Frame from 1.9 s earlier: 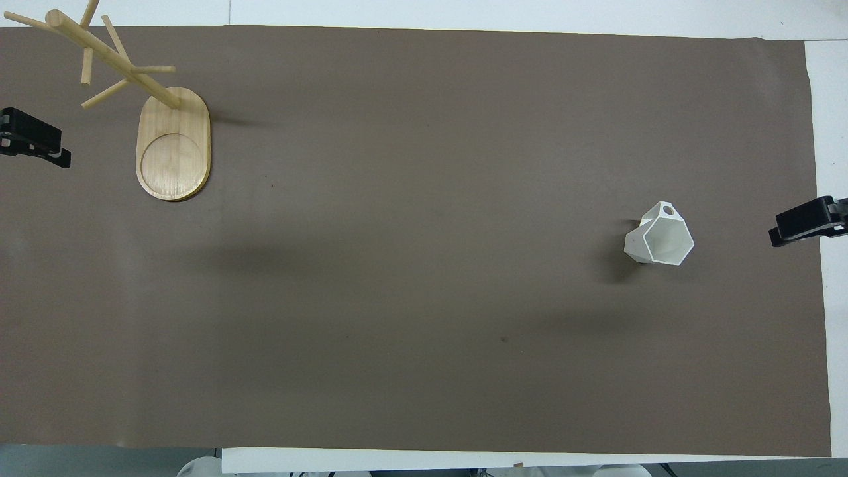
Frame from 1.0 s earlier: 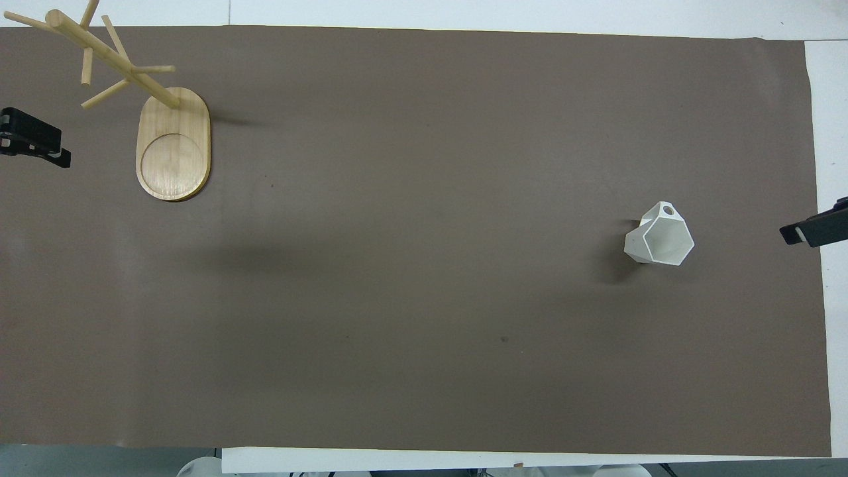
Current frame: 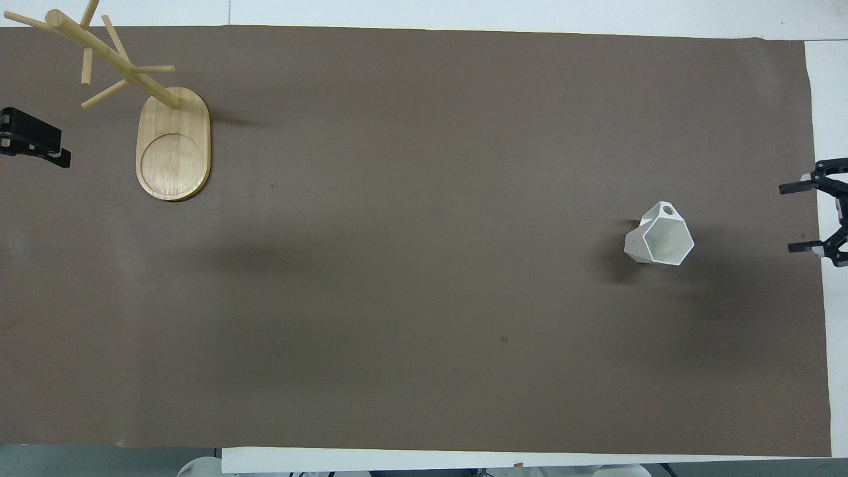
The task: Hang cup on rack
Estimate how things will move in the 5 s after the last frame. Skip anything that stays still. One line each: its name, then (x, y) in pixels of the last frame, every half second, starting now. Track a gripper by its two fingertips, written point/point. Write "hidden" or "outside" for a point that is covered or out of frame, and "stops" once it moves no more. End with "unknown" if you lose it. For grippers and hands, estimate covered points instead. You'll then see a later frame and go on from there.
white faceted cup: (660, 236) (660, 236) (660, 236) (660, 236) (657, 237) (656, 241) (626, 226) (541, 188) (423, 156) (333, 169) (323, 173)
robot's left gripper: (59, 159)/outside (59, 159)/outside (59, 159)/outside (59, 159)/outside (59, 159)/outside (59, 159)/outside (60, 159)/outside (53, 157)/outside (170, 149)/(100, 156) (284, 173)/(217, 178) (289, 173)/(225, 178)
robot's right gripper: (778, 192)/(787, 246) (707, 219)/(717, 268) (676, 230)/(685, 278) (661, 223)/(667, 271) (651, 226)/(656, 273) (638, 229)/(644, 276) (617, 226)/(622, 264) (530, 176)/(531, 215) (414, 149)/(407, 189) (321, 168)/(307, 209) (317, 166)/(303, 207)

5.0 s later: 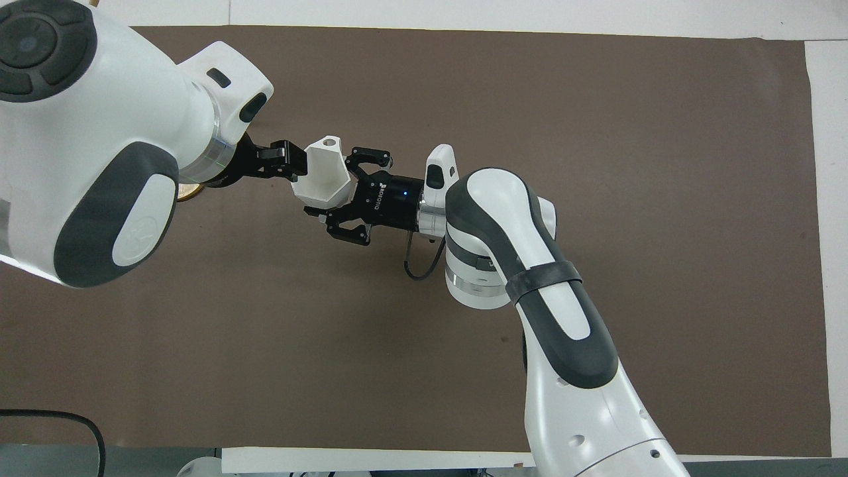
white faceted cup: (323, 174) (320, 171) (319, 171) (308, 156) (263, 101) (207, 74) (200, 77) (192, 80) stops
robot's left gripper: (289, 173)/(223, 178) (303, 178)/(247, 183) (292, 181)/(285, 182) (283, 164)/(281, 164) (227, 106)/(224, 108) (179, 91)/(178, 93) (172, 96)/(170, 98) stops
robot's right gripper: (318, 166)/(304, 208) (314, 163)/(300, 206) (313, 163)/(300, 206) (326, 150)/(308, 203) (406, 151)/(393, 206) (589, 173)/(590, 227) (688, 202)/(694, 254) (765, 197)/(767, 250) (797, 202)/(771, 251) (816, 216)/(757, 243) (842, 248)/(775, 265)

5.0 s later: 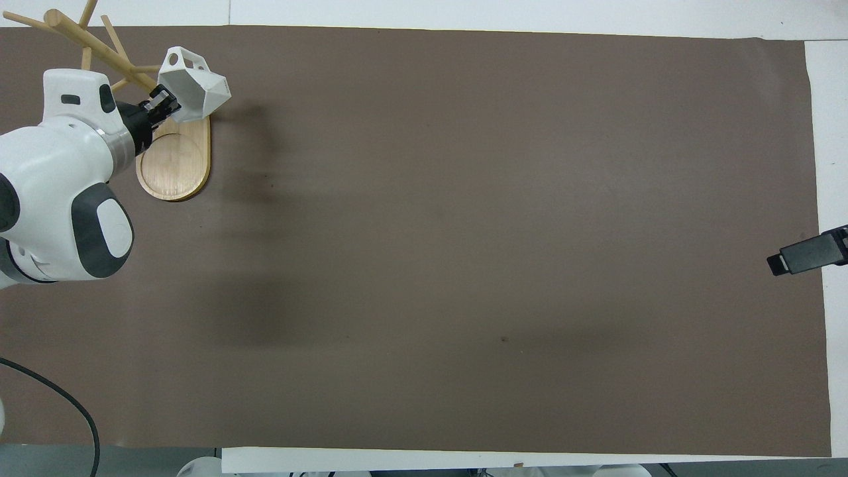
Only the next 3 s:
white faceted cup: (193, 85) (189, 85) (175, 87) (160, 89) (168, 86) (166, 94) (166, 94)
robot's left gripper: (170, 102)/(168, 103) (167, 102)/(166, 104) (152, 105)/(150, 107) (131, 100)/(127, 106) (120, 87)/(99, 121) (85, 119)/(28, 156) (64, 176)/outside

